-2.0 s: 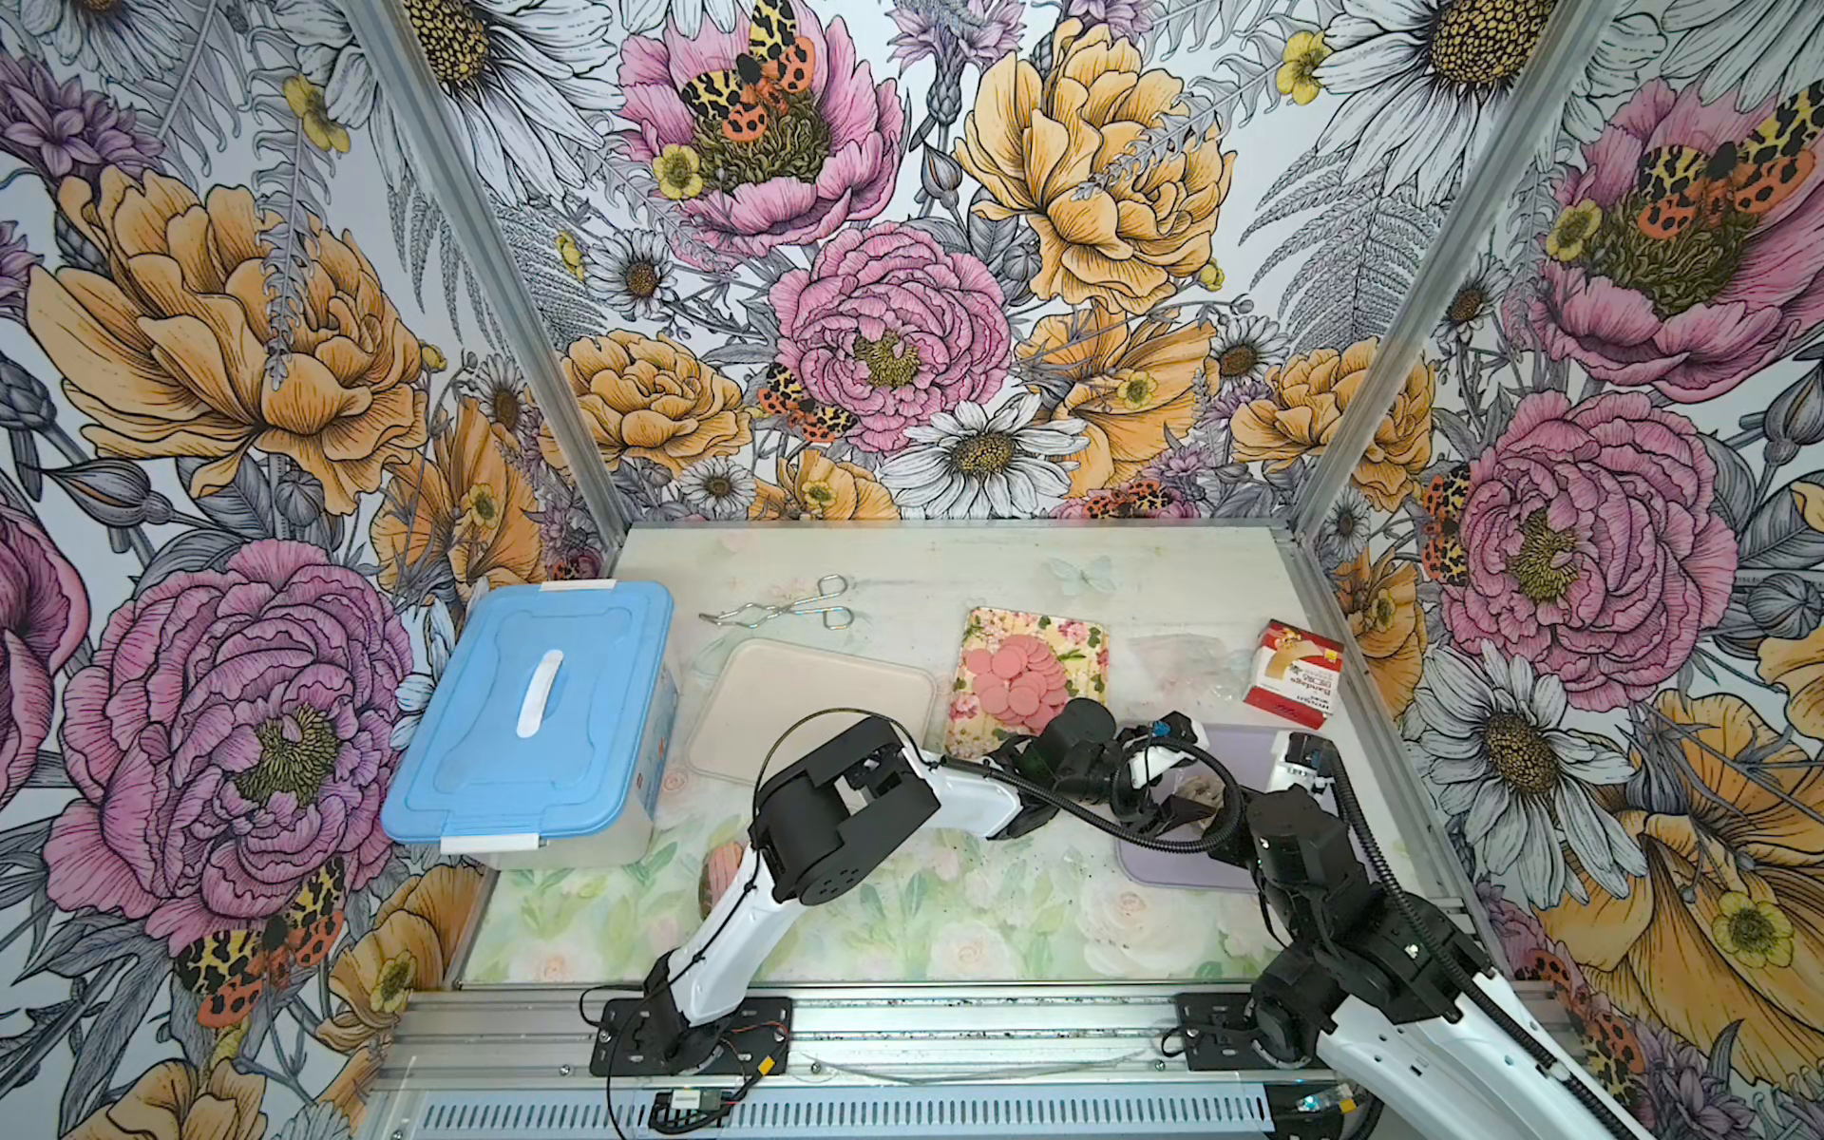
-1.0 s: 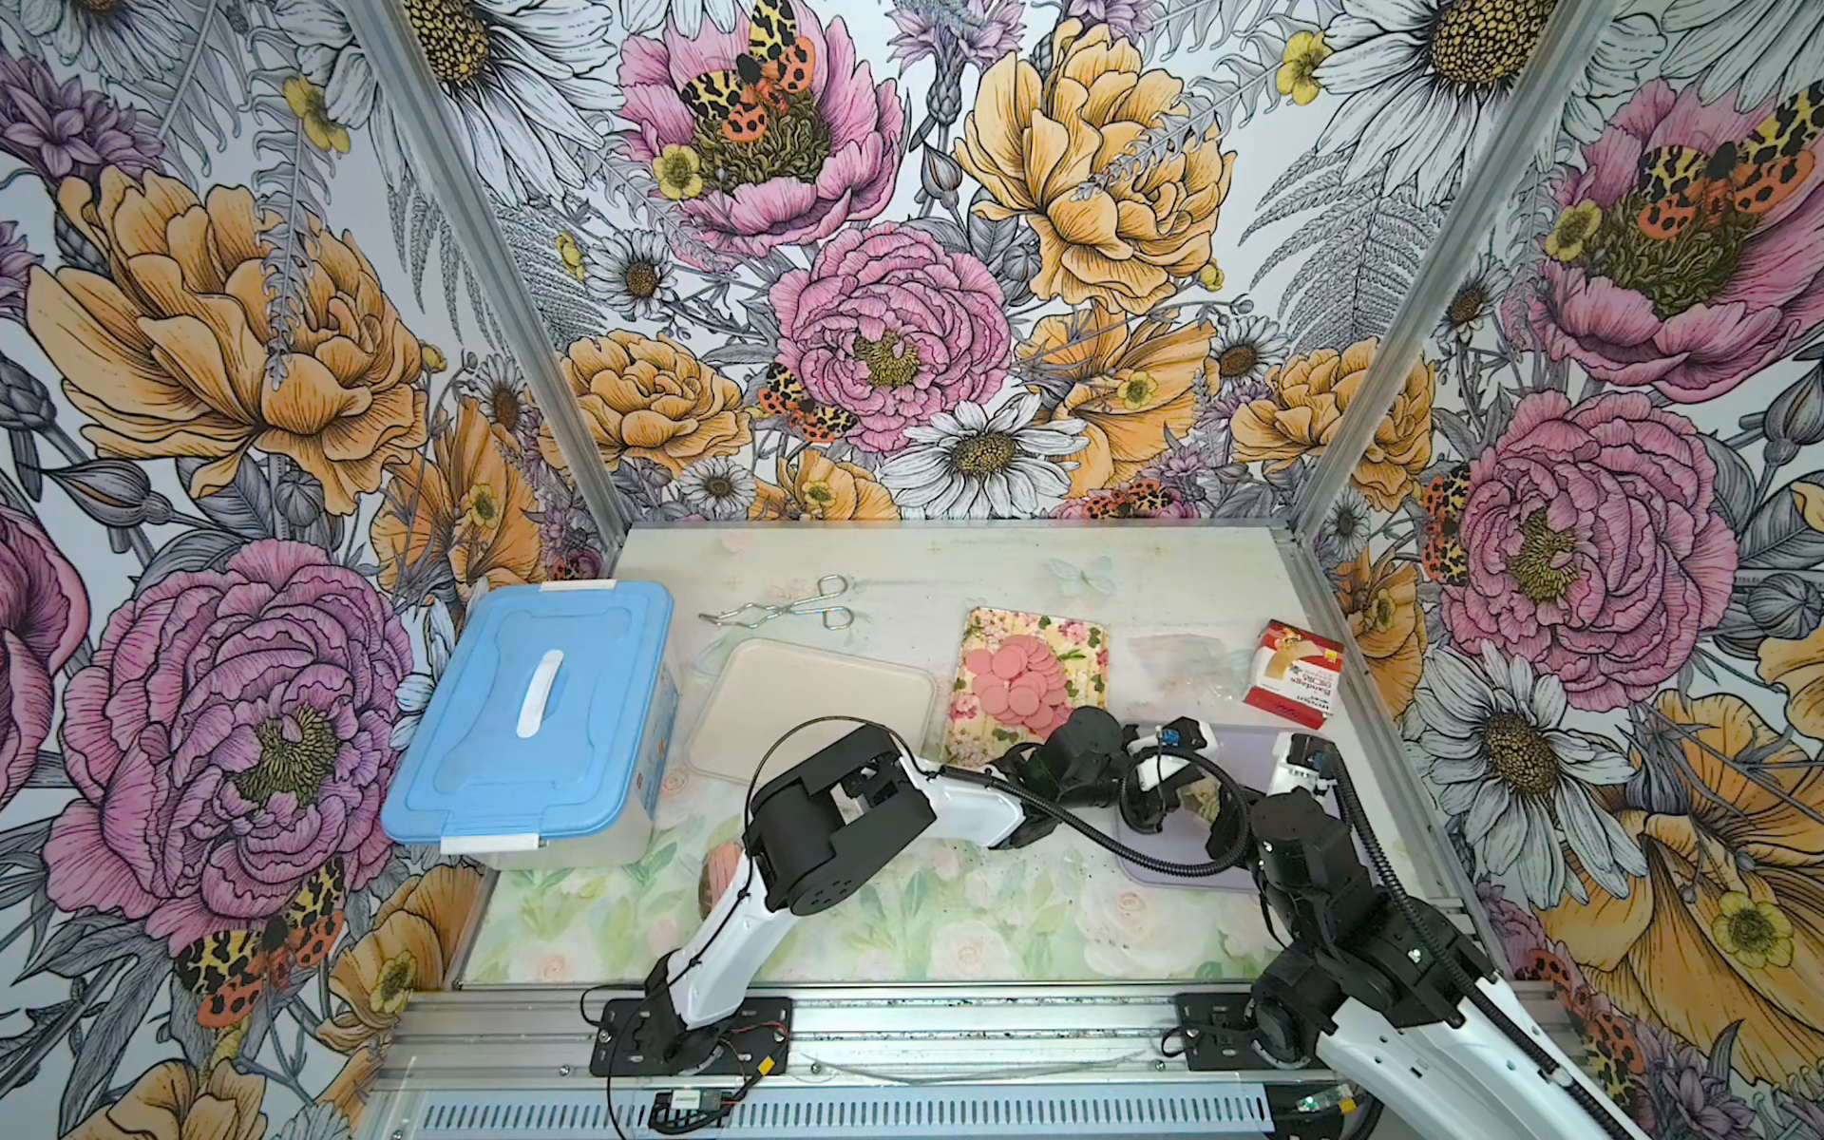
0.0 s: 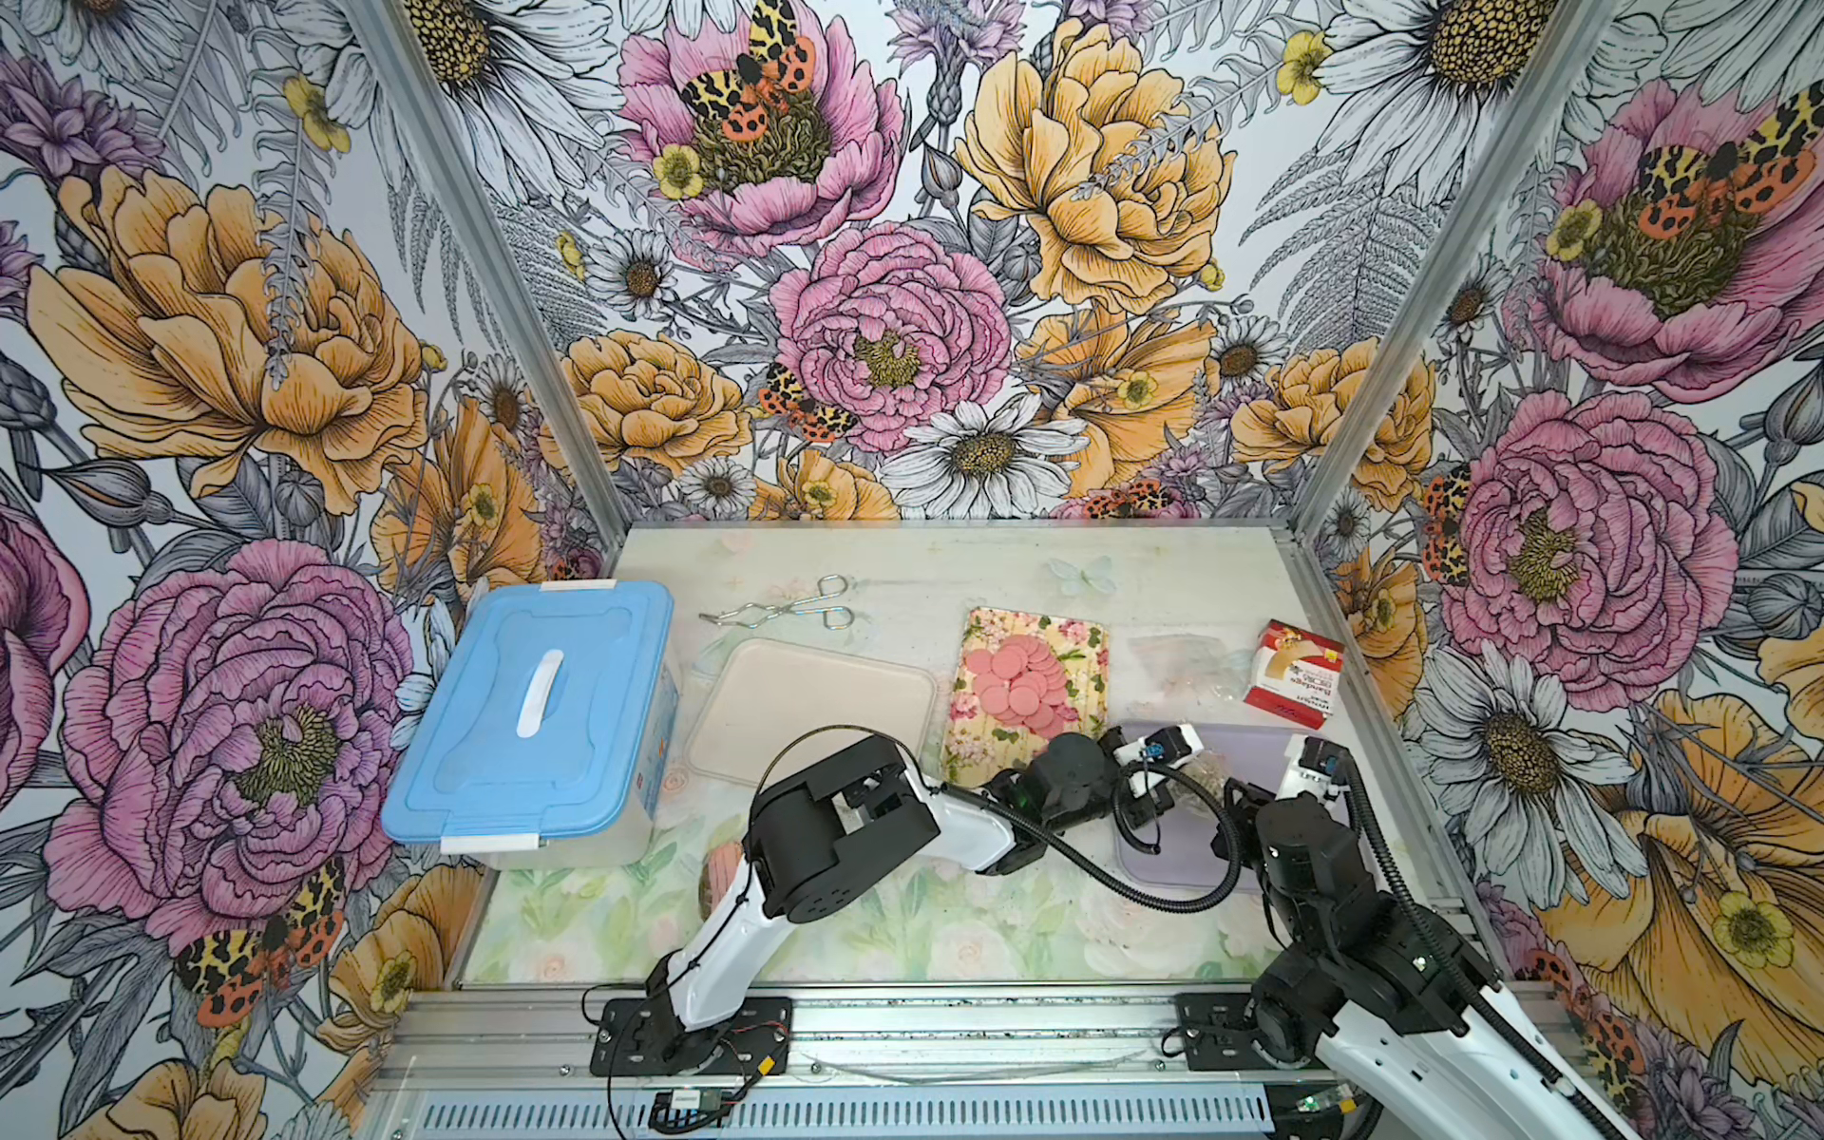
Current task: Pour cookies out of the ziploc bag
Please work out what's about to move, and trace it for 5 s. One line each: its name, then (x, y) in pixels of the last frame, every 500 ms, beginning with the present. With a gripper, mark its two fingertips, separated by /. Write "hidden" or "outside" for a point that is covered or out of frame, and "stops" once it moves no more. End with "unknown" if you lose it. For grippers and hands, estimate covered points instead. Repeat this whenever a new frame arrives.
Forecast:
clear ziploc bag: (1194, 784) (1197, 800) (1196, 804) (1180, 769) (1189, 784) (1201, 805) (1210, 821) stops
small yellow and brown cookies: (1194, 787) (1199, 807) (1197, 812) (1174, 767) (1183, 778) (1197, 807) (1207, 827) (1208, 832) stops
robot's left gripper: (1198, 752)/(1198, 753) (1207, 763)/(1208, 764) (1241, 757)/(1241, 758) (1219, 763)/(1220, 764) (1228, 780)/(1228, 781) (1244, 781)/(1244, 782) (1273, 781)/(1273, 782) (1264, 761)/(1264, 762) (1257, 765)/(1257, 766) (1237, 730)/(1237, 731) (1236, 760)/(1236, 760)
robot's right gripper: (1228, 783)/(1246, 789) (1230, 783)/(1248, 790) (1239, 771)/(1266, 781) (1251, 769)/(1278, 779) (1247, 704)/(1292, 719) (1258, 750)/(1352, 765) (1259, 794)/(1355, 797) (1245, 785)/(1338, 785) (1236, 779)/(1327, 778) (1221, 769)/(1310, 769) (1210, 765)/(1296, 765)

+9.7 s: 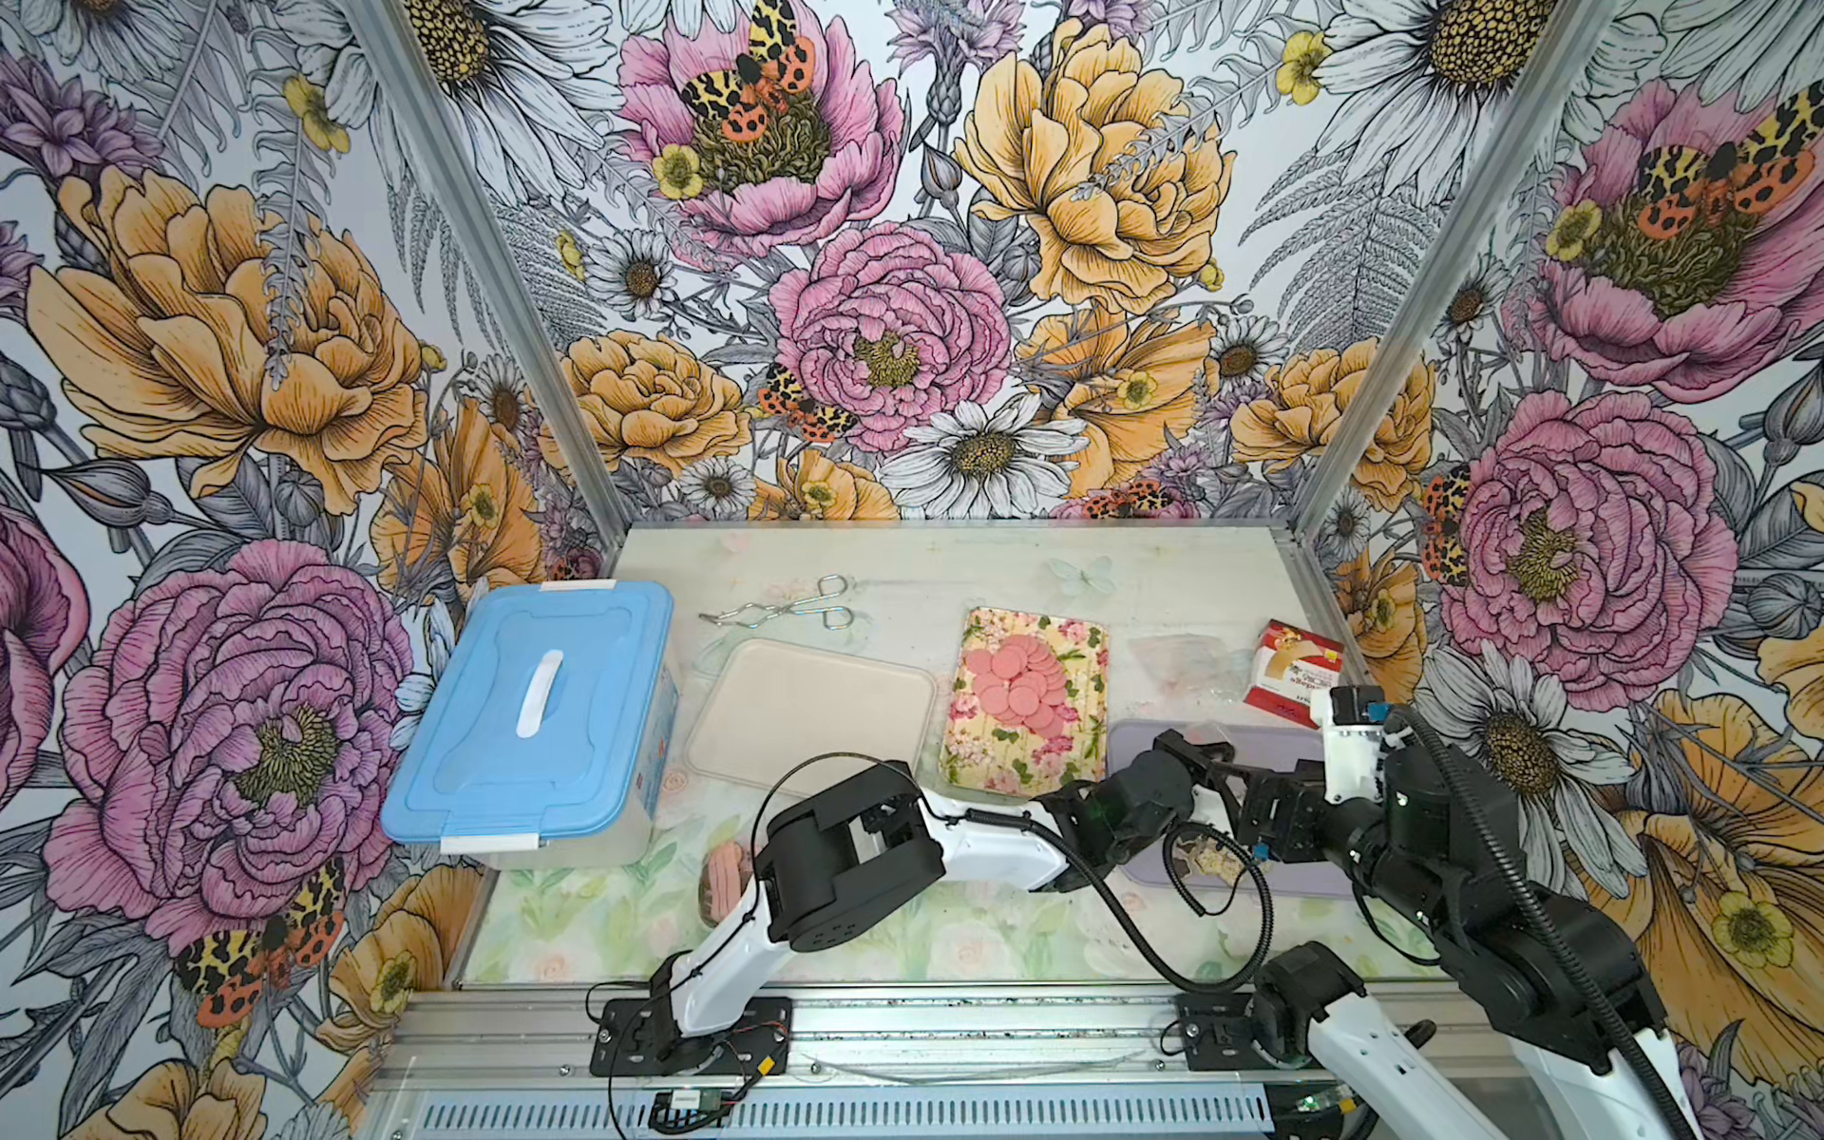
clear ziploc bag: (1214, 835) (1203, 810) (1192, 766) (1178, 696) (1165, 645) (1183, 677) (1190, 744) (1191, 815) stops
robot's left gripper: (1231, 744)/(1231, 745) (1234, 740)/(1233, 741) (1156, 669)/(1156, 669) (1161, 662)/(1162, 663) (1157, 614)/(1158, 615) (1191, 653)/(1191, 653) (1199, 714)/(1199, 714) (1158, 740)/(1182, 776) (1179, 781)/(1200, 820) (1171, 786)/(1190, 829) (1194, 789)/(1208, 834)
robot's right gripper: (1215, 766)/(1299, 765) (1214, 767)/(1297, 766) (1216, 758)/(1299, 758) (1222, 758)/(1300, 759) (1216, 760)/(1276, 760) (1215, 758)/(1273, 759) (1214, 744)/(1258, 747) stops

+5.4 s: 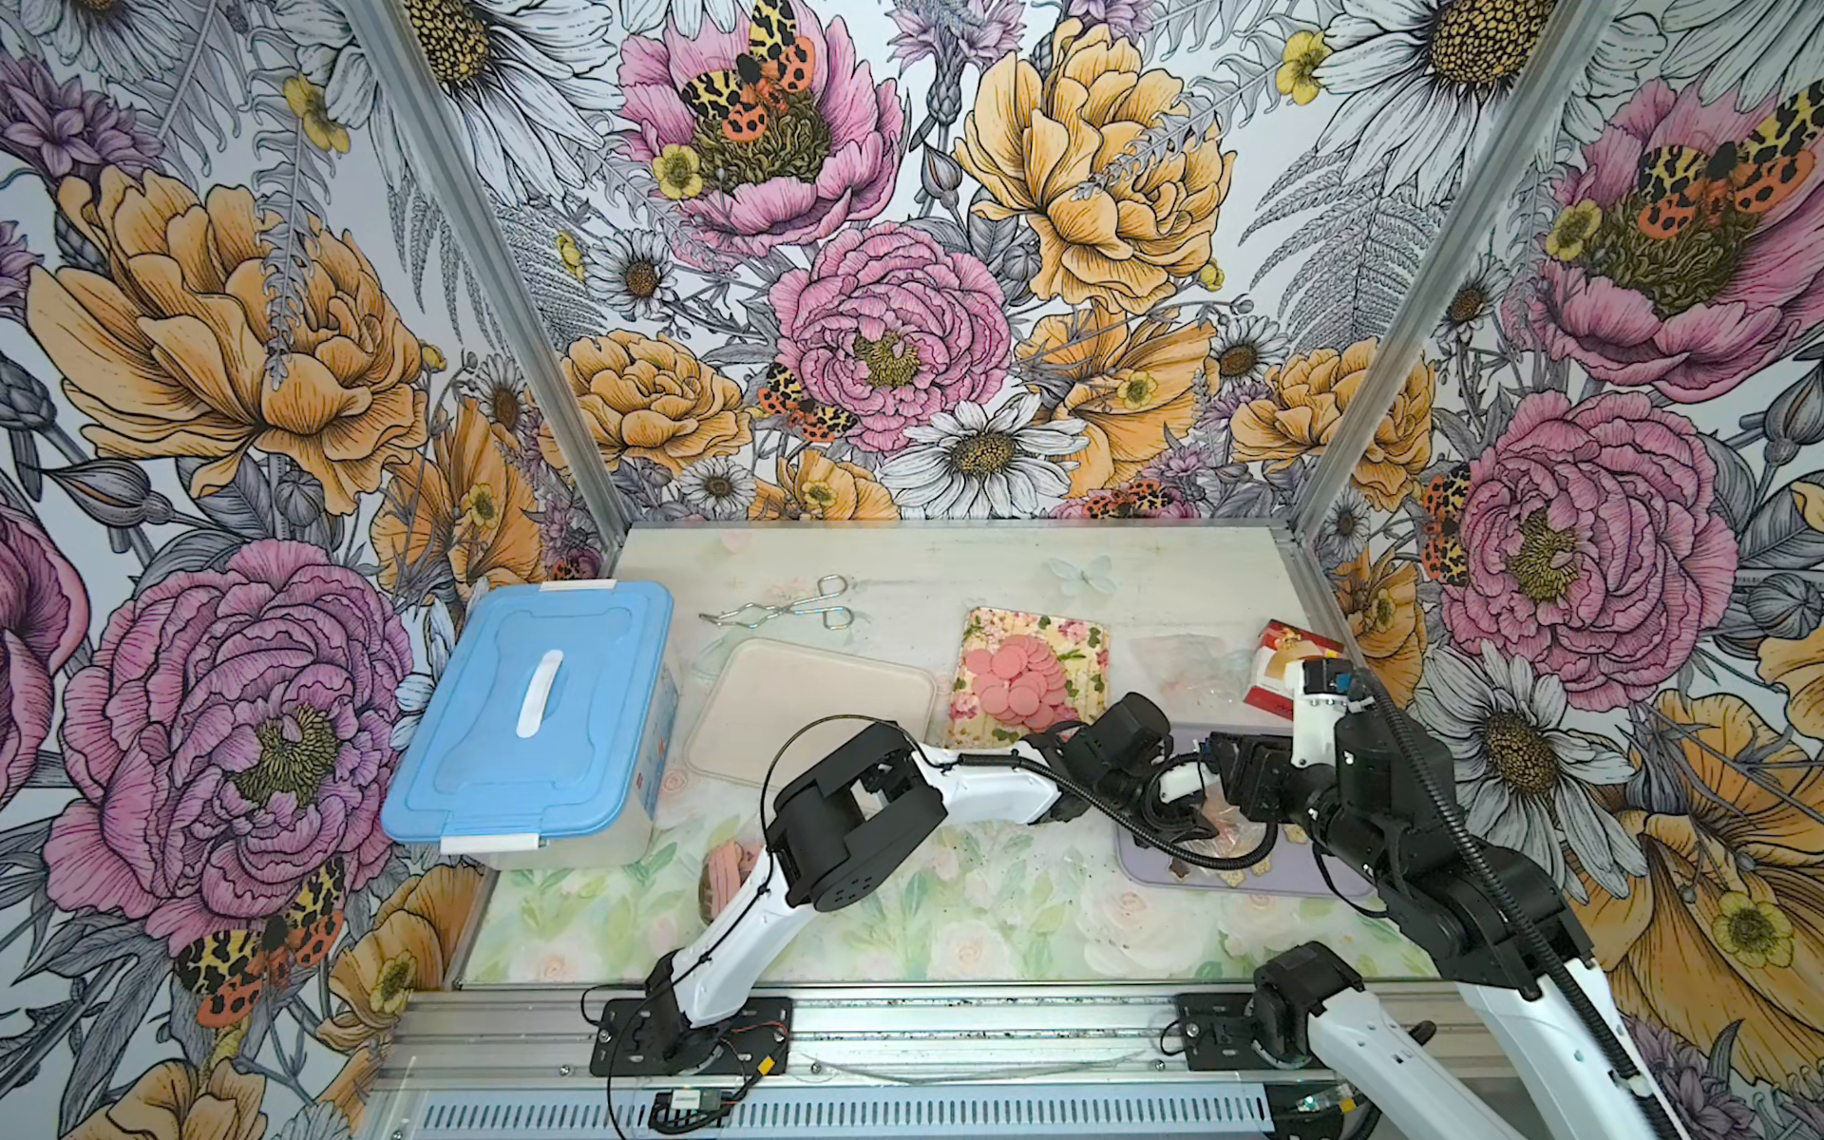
clear ziploc bag: (1214, 821) (1207, 821) (1183, 737) (1185, 701) (1172, 711) (1182, 717) (1193, 722) (1185, 727) (1174, 731) (1173, 748) (1179, 782)
robot's left gripper: (1206, 803)/(1216, 834) (1207, 817)/(1207, 818) (1157, 749)/(1158, 750) (1162, 707)/(1163, 707) (1165, 737)/(1165, 738) (1178, 728)/(1178, 728) (1189, 749)/(1189, 749) (1184, 754)/(1184, 755) (1154, 736)/(1154, 736) (1153, 733)/(1153, 734) (1212, 787)/(1212, 788)
robot's right gripper: (1212, 737)/(1259, 741) (1211, 738)/(1260, 742) (1209, 749)/(1257, 758) (1203, 756)/(1243, 766) (1194, 745)/(1233, 753) (1176, 748)/(1214, 754) (1181, 747)/(1211, 750) (1190, 748)/(1193, 748) (1206, 747)/(1208, 747) (1208, 748)/(1209, 748) (1251, 768)/(1252, 769)

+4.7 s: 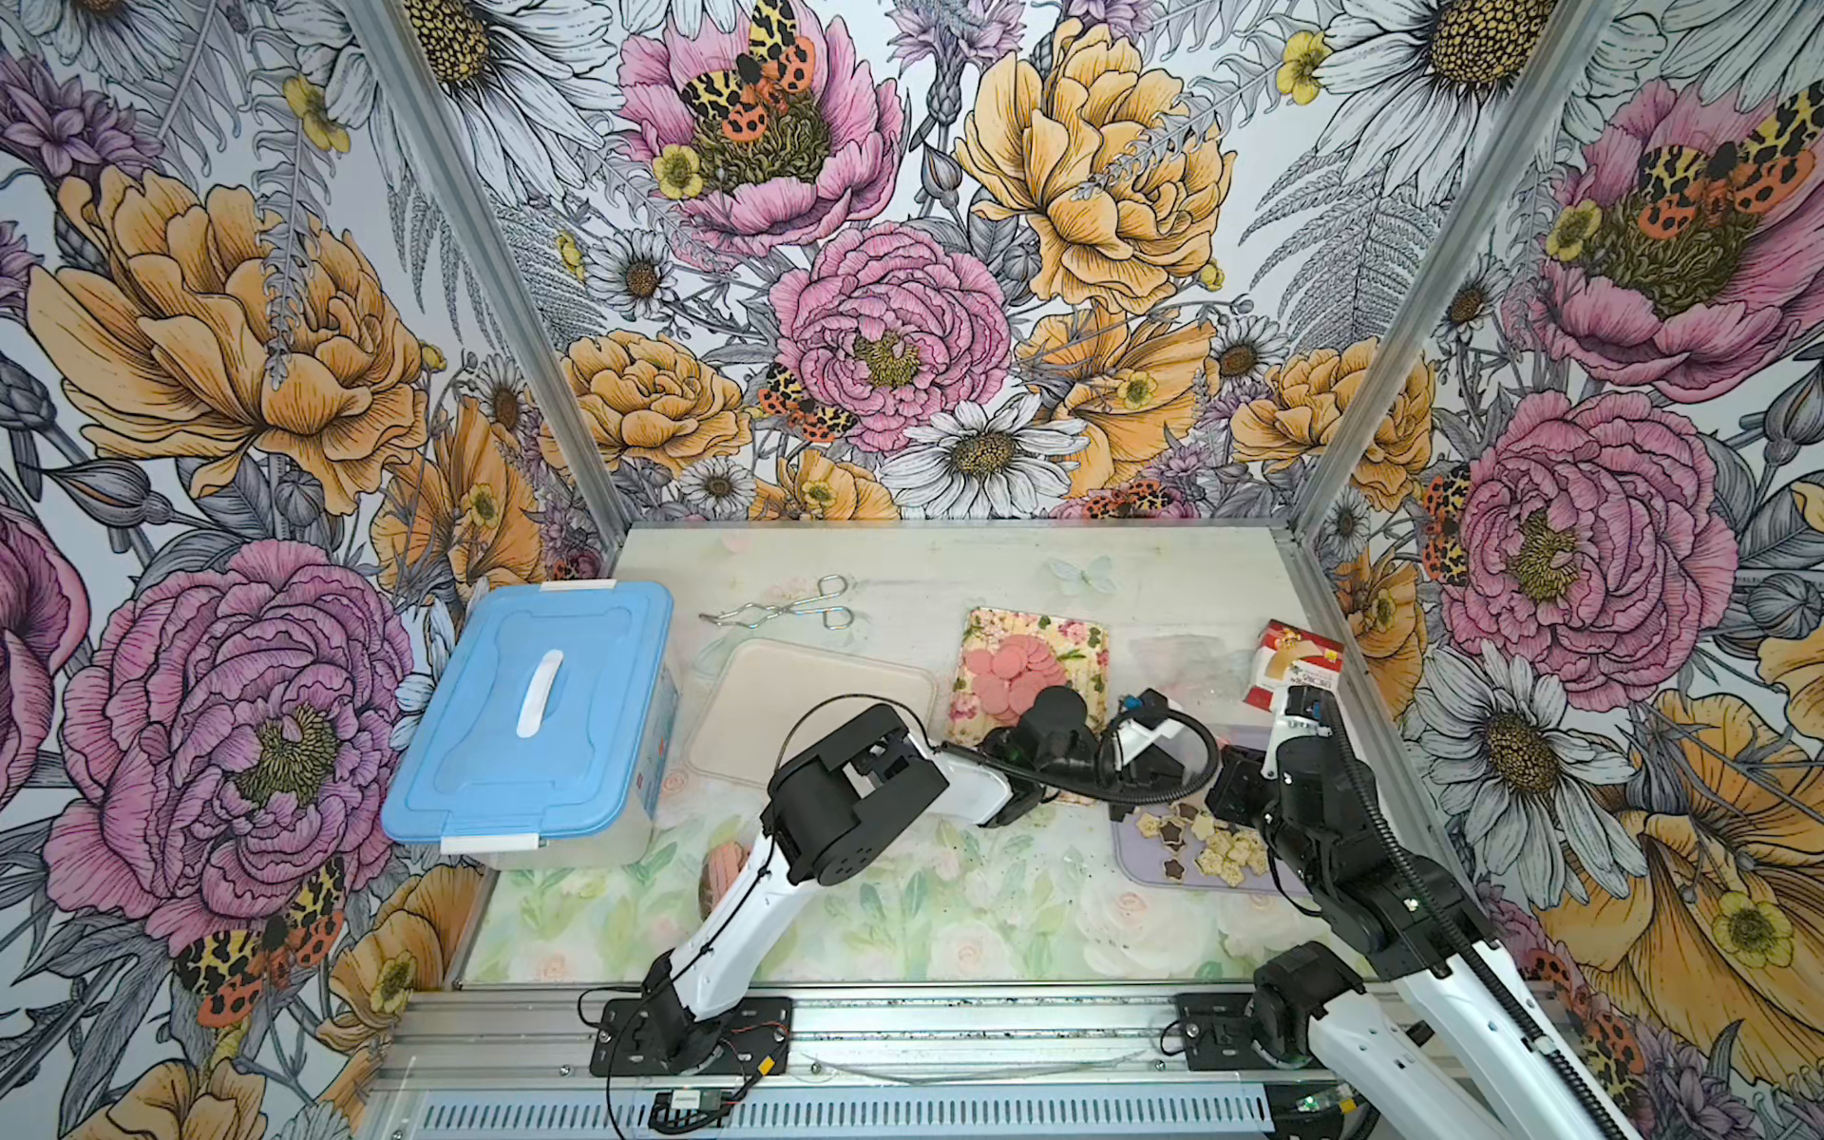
clear ziploc bag: (1174, 758) (1183, 798) (1163, 781) (1129, 774) (1094, 877) (1083, 898) hidden hidden (1080, 892) stops
robot's left gripper: (1204, 784)/(1204, 785) (1193, 765)/(1193, 765) (1161, 744)/(1161, 744) (1088, 715)/(1089, 716) (1042, 853)/(1043, 854) (1051, 877)/(1051, 878) (1047, 884)/(1054, 899) (1051, 864)/(1076, 904) (800, 742)/(883, 782) (748, 745)/(833, 772) (703, 746)/(791, 760)
robot's right gripper: (1227, 750)/(1228, 751) (1249, 771)/(1250, 771) (1227, 754)/(1247, 758) (1163, 745)/(1231, 758) (1147, 756)/(1206, 763) (1135, 707)/(1200, 718) (1139, 700)/(1207, 709) (1128, 699)/(1195, 707) (1003, 732)/(1063, 715) (868, 749)/(924, 719) (788, 863)/(832, 819)

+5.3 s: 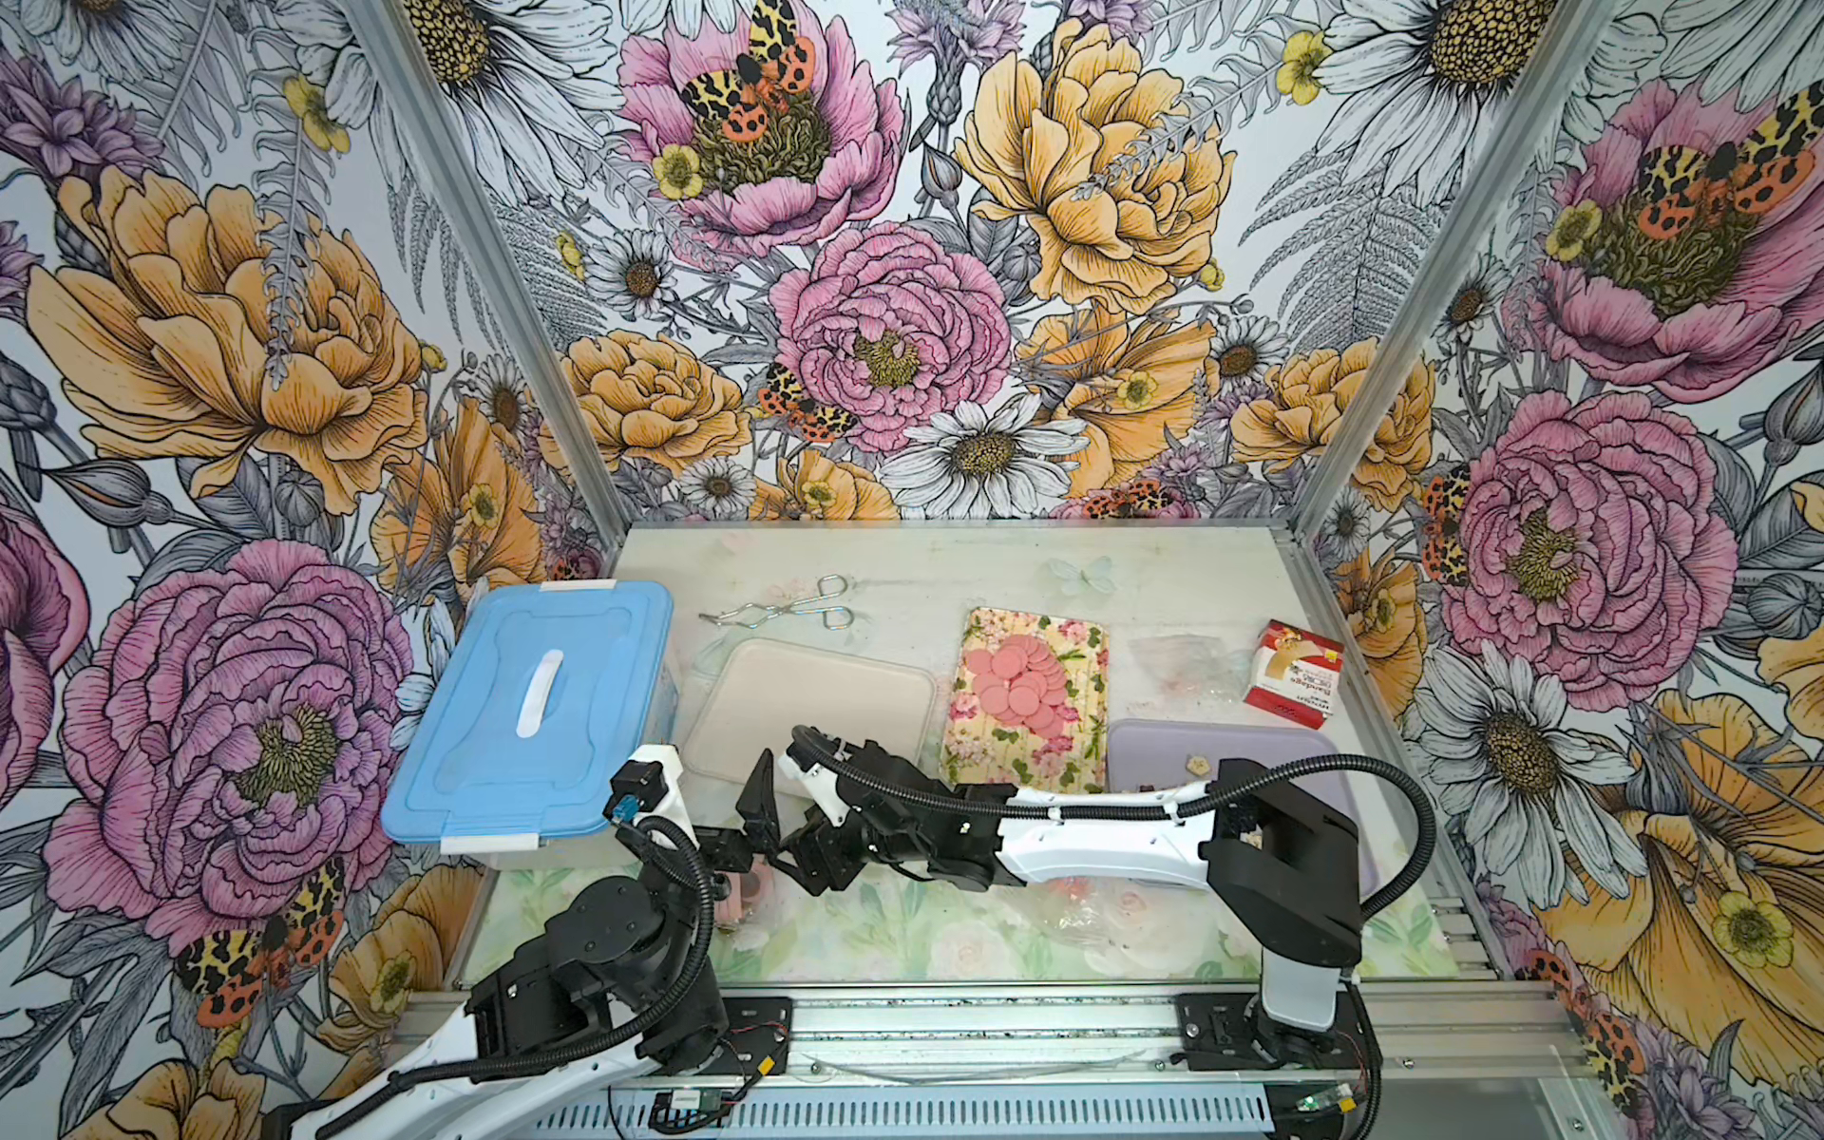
ziploc bag of pink-brown cookies: (735, 886) (742, 891) (768, 873) (866, 815) (938, 817) (963, 821) stops
robot's left gripper: (679, 748)/(769, 753) (670, 748)/(762, 750) (671, 748)/(762, 750) (742, 747)/(826, 776) (881, 746)/(941, 814) (924, 770)/(956, 825) (932, 776)/(961, 835) (936, 783)/(964, 837) (941, 785)/(966, 833) stops
robot's right gripper: (768, 856)/(807, 818) (749, 865)/(781, 833) (779, 853)/(780, 852) (860, 784)/(861, 784) (937, 779)/(938, 778) (956, 791)/(957, 790) stops

